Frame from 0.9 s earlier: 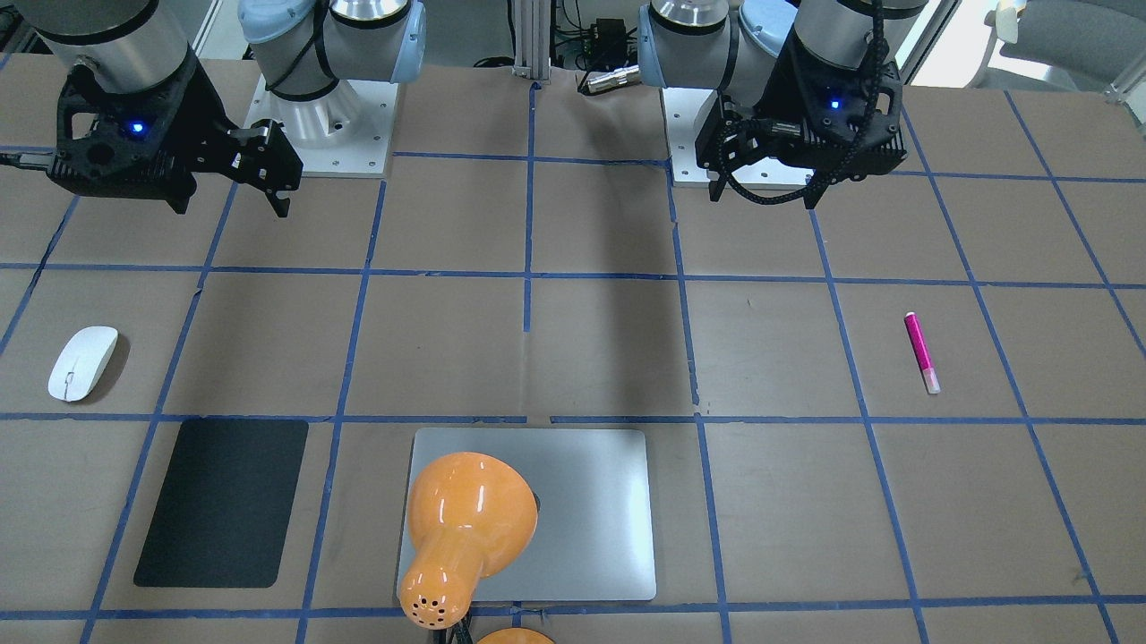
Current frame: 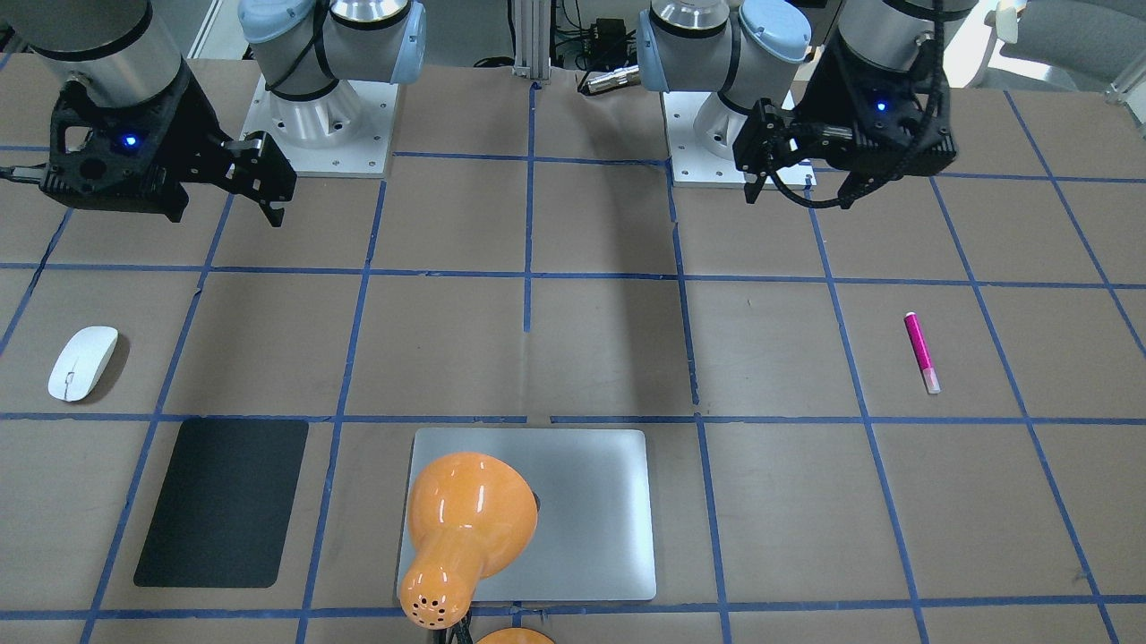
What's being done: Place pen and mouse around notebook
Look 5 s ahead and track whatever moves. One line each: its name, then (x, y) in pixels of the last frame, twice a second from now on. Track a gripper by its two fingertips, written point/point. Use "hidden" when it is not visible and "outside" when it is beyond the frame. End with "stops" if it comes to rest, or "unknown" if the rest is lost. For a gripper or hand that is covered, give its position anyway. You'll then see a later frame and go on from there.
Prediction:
pink pen: (920, 352) (920, 352) (920, 352) (920, 352) (920, 352) (920, 352) (918, 351) (889, 336) (794, 335) (672, 328) (586, 331)
robot's left gripper: (834, 203)/(749, 198) (934, 217)/(859, 210) (972, 286)/(907, 278) (956, 327)/(897, 318) (950, 347)/(895, 341) (936, 354)/(898, 350) (920, 352)/(910, 351) (885, 337)/(877, 339) (800, 333)/(793, 339) (665, 330)/(661, 339) (571, 325)/(569, 335)
robot's right gripper: (276, 223)/(184, 219) (174, 294)/(88, 282) (53, 369)/outside (46, 393)/outside (86, 397)/(18, 388) (98, 397)/(33, 387) (99, 385)/(35, 375) (108, 376)/(46, 366) (109, 371)/(50, 362) (104, 370)/(64, 363) (83, 371)/(40, 365)

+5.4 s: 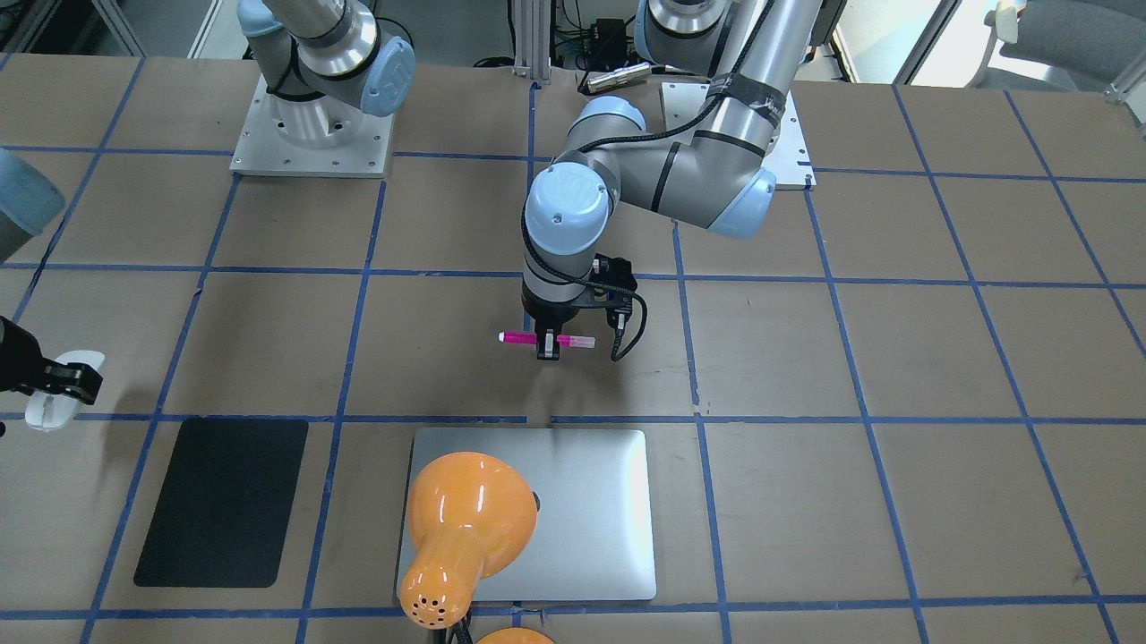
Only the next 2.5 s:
white computer mouse: (63, 390) (121, 435) (180, 479) (220, 510) stops
robot's left gripper: (545, 336)/(544, 347) (531, 334)/(531, 344) (529, 321)/(526, 346) (566, 303)/(525, 344) (649, 276)/(579, 286) (735, 242)/(653, 234)
robot's right gripper: (91, 398)/(45, 393) (142, 464)/(92, 462) (226, 515)/(178, 514) (252, 510)/(206, 509) (244, 508)/(193, 506) (241, 500)/(164, 498)

